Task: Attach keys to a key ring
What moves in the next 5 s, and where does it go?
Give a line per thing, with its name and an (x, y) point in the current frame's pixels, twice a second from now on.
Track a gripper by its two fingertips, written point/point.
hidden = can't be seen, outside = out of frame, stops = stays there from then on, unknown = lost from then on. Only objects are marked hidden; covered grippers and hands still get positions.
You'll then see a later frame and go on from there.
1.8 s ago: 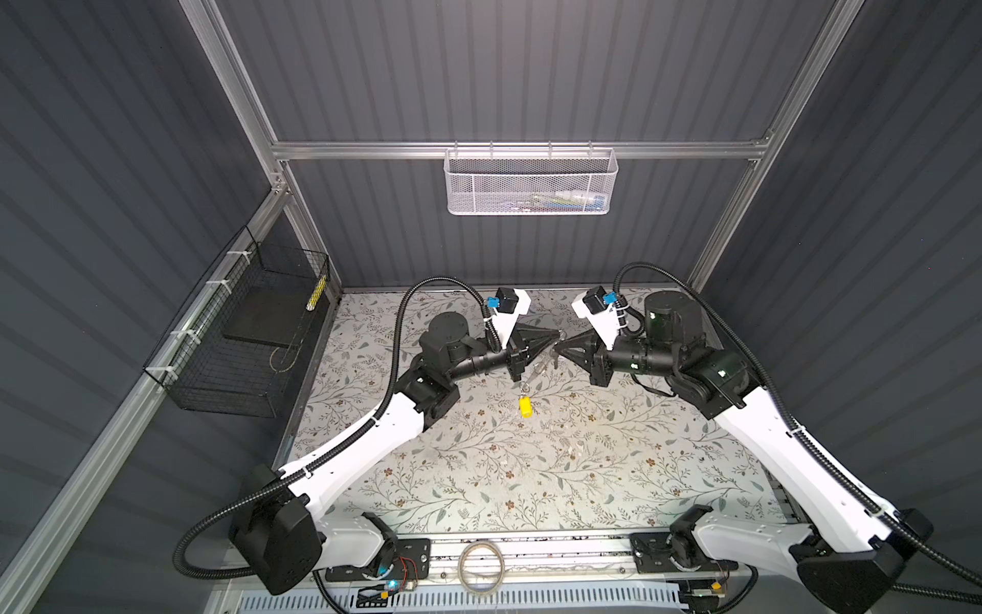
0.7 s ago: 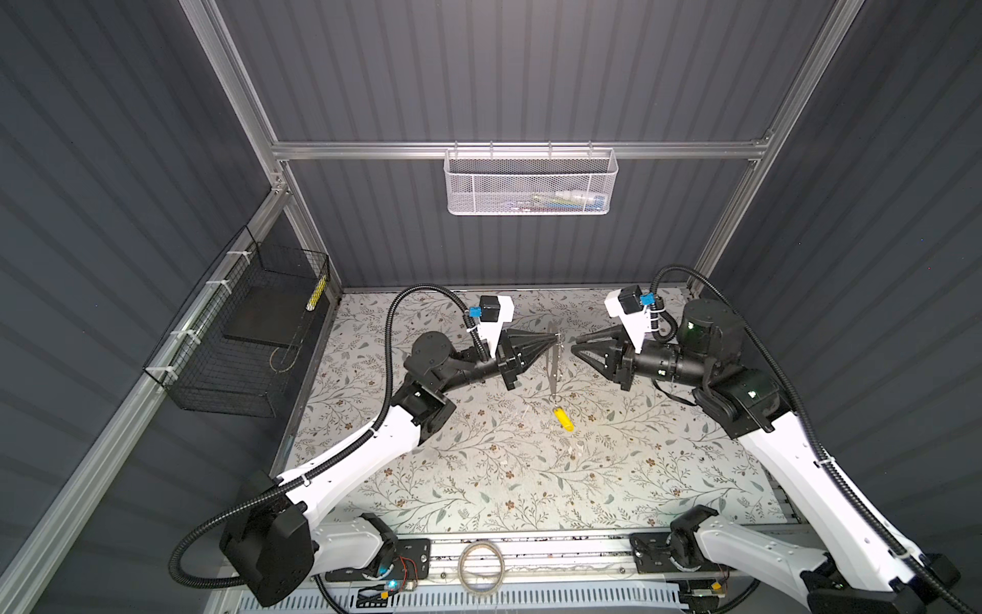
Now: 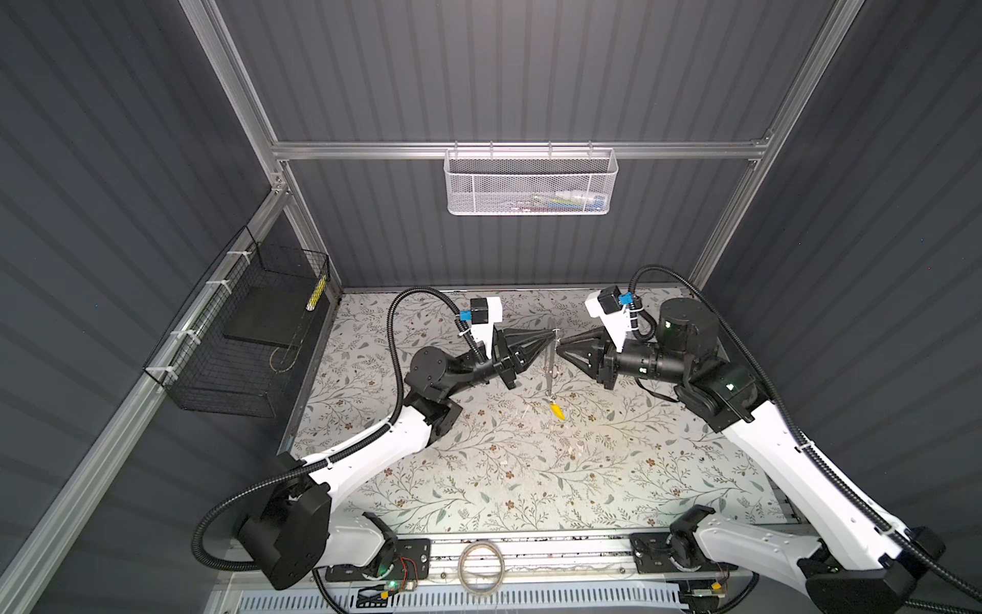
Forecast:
grey metal key ring plate: (551, 362) (535, 350) (560, 364) (566, 357) (555, 358) (566, 363) (562, 359) (563, 356) (560, 355) (586, 325) (582, 325)
key with yellow tag: (557, 410) (517, 401) (566, 416) (569, 404) (536, 400) (577, 414) (557, 408) (557, 402) (549, 404) (563, 393) (578, 378)
key with white tag: (554, 353) (548, 347) (560, 355) (567, 351) (565, 349) (565, 350) (563, 350) (563, 348) (562, 347) (583, 327) (561, 317)
robot's left gripper: (554, 334)/(554, 334) (552, 336)/(552, 336) (551, 336)/(551, 336) (560, 333)/(560, 333) (565, 333)/(565, 333) (565, 331)/(565, 331) (565, 331)/(565, 332) (565, 332)/(565, 332) (563, 330)/(563, 330) (548, 326)/(548, 331) (531, 319)/(538, 327)
robot's right gripper: (557, 349)/(561, 343) (547, 350)/(548, 348) (566, 356)/(572, 347) (572, 364)/(581, 355) (562, 355)/(571, 345) (559, 351)/(567, 341) (554, 351)/(559, 341) (549, 353)/(554, 345) (549, 349)/(550, 346) (586, 326)/(592, 323) (604, 318)/(611, 314)

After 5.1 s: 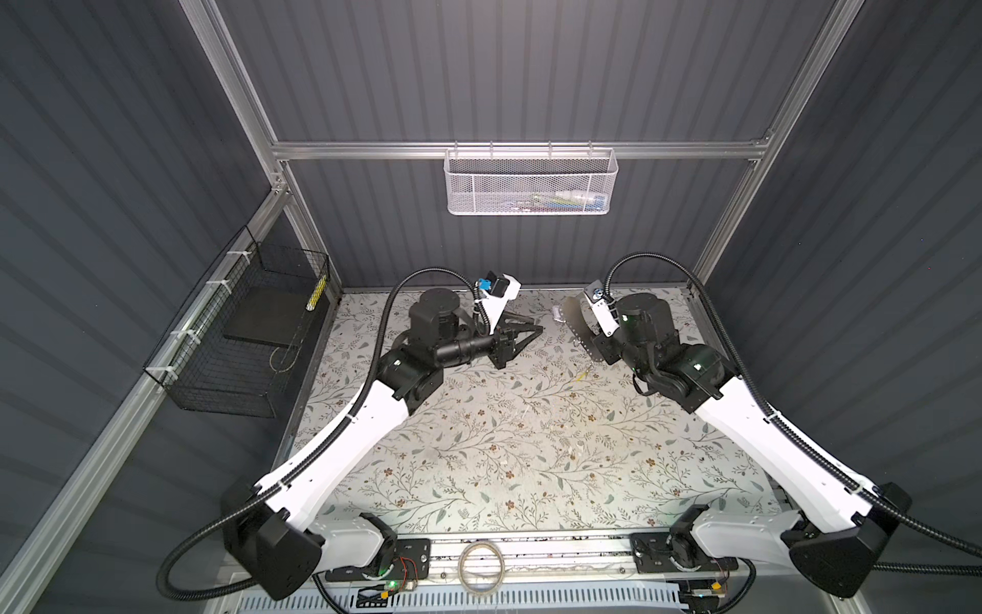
grey metal key ring plate: (582, 325) (574, 330) (572, 331) (572, 334) (572, 335) (568, 343) (565, 350) (564, 352) (566, 347) (575, 334) (566, 333)
key with yellow tag: (580, 376) (575, 385) (572, 386) (568, 384) (564, 386) (557, 393) (558, 395) (566, 392) (572, 391) (581, 381) (567, 381)
key with white tag: (558, 316) (549, 354) (545, 352) (542, 350) (540, 354) (534, 362) (531, 364) (533, 360) (536, 352) (550, 340) (551, 344)
robot's left gripper: (533, 321)/(540, 329) (546, 314)/(554, 324) (553, 314)/(560, 322) (561, 316)/(561, 316) (559, 321)/(559, 321) (547, 325)/(547, 325) (546, 336)/(546, 336) (545, 337)/(545, 337) (543, 335)/(543, 336) (501, 318)/(511, 325) (452, 336)/(467, 337)
robot's right gripper: (603, 319)/(609, 314) (595, 323)/(601, 318) (589, 325)/(595, 320) (591, 323)/(599, 316) (605, 323)/(626, 310) (595, 336)/(609, 323) (585, 344)/(595, 330) (579, 344)/(585, 336) (577, 343)/(577, 343) (591, 321)/(591, 321) (587, 322)/(587, 322)

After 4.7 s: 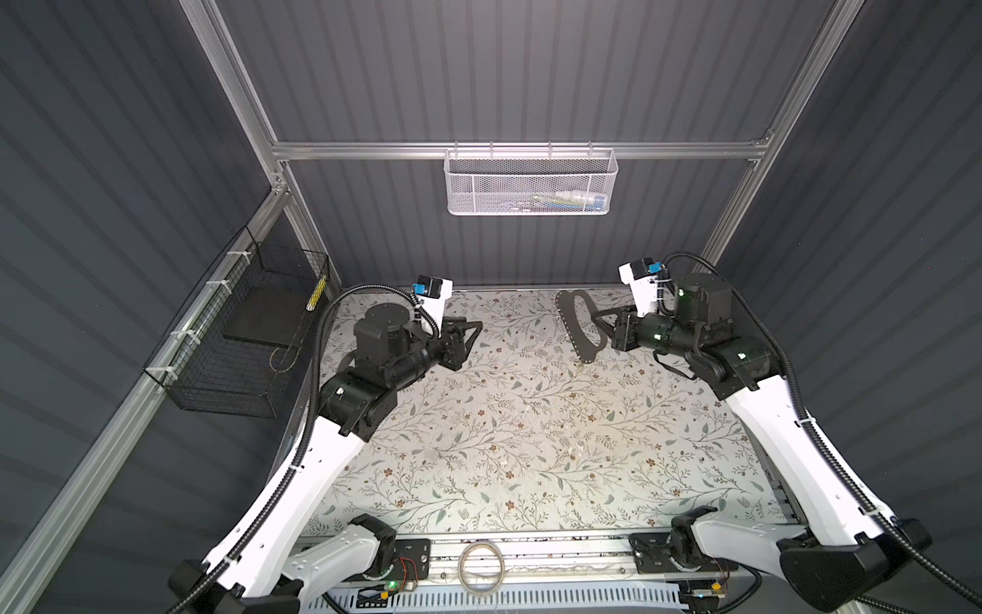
grey metal key ring plate: (580, 325) (553, 339) (520, 341) (501, 334) (521, 339) (542, 347) (551, 350) stops
key with yellow tag: (586, 373) (550, 387) (512, 386) (497, 367) (513, 361) (521, 363) stops
key with white tag: (562, 335) (541, 352) (511, 356) (490, 343) (506, 339) (522, 341) stops
robot's left gripper: (467, 321)/(481, 325) (452, 350)/(466, 351) (453, 355)/(467, 355) (452, 356)/(465, 355) (451, 360)/(464, 360) (452, 362)/(466, 362) (448, 364)/(464, 363) (443, 332)/(469, 334) (423, 312)/(466, 316) (375, 361)/(415, 358) (379, 373)/(416, 370)
robot's right gripper: (593, 316)/(593, 316) (568, 332)/(568, 332) (522, 330)/(522, 330) (506, 328)/(507, 328) (535, 334)/(535, 334) (558, 338)/(565, 340) (583, 333)/(593, 338) (593, 328)/(607, 332) (650, 326)/(691, 338) (657, 357)/(697, 369) (649, 358)/(687, 365)

